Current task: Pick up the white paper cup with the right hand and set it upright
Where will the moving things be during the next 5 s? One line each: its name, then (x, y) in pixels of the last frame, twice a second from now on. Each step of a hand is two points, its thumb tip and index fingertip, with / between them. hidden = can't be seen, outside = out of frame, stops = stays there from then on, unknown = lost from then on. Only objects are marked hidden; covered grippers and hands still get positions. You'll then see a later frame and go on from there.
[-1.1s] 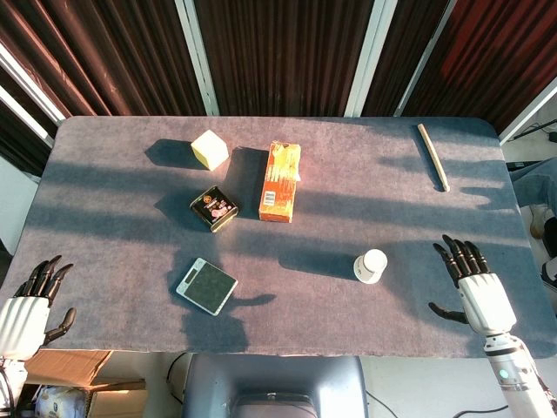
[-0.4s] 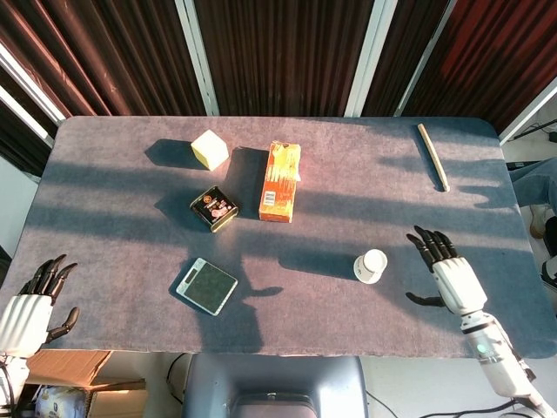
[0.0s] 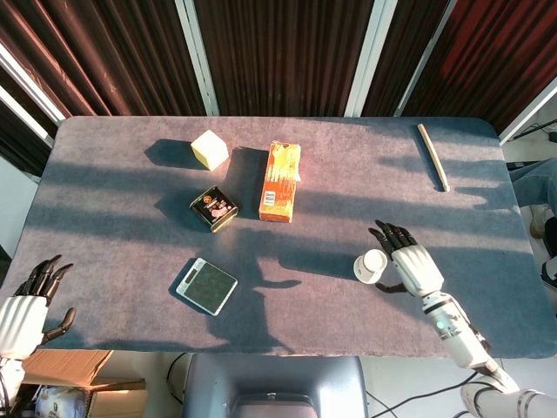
white paper cup: (370, 266) (370, 266) (368, 266) (360, 263) (357, 264) (361, 266) (361, 266) (361, 266) (357, 265) (350, 269) (347, 277)
right robot hand: (376, 284)/(369, 229) (368, 282)/(359, 234) (364, 276)/(361, 251) (356, 272)/(358, 249) (356, 275)/(352, 248) (358, 283)/(348, 248) (358, 289)/(343, 249) (364, 280)/(352, 245) (356, 277)/(352, 251) (350, 284)/(347, 256) (350, 295)/(342, 261)

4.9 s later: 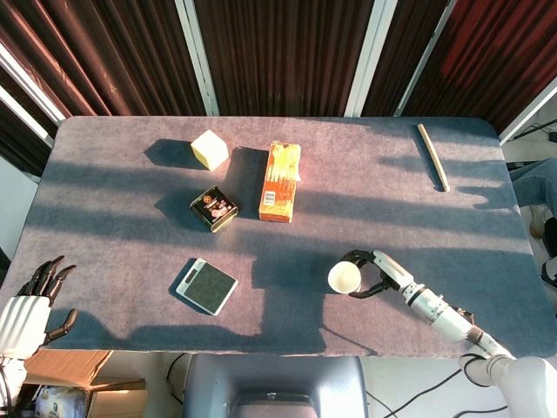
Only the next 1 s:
right robot hand: (349, 294)/(342, 261) (354, 298)/(343, 262) (373, 304)/(356, 249)

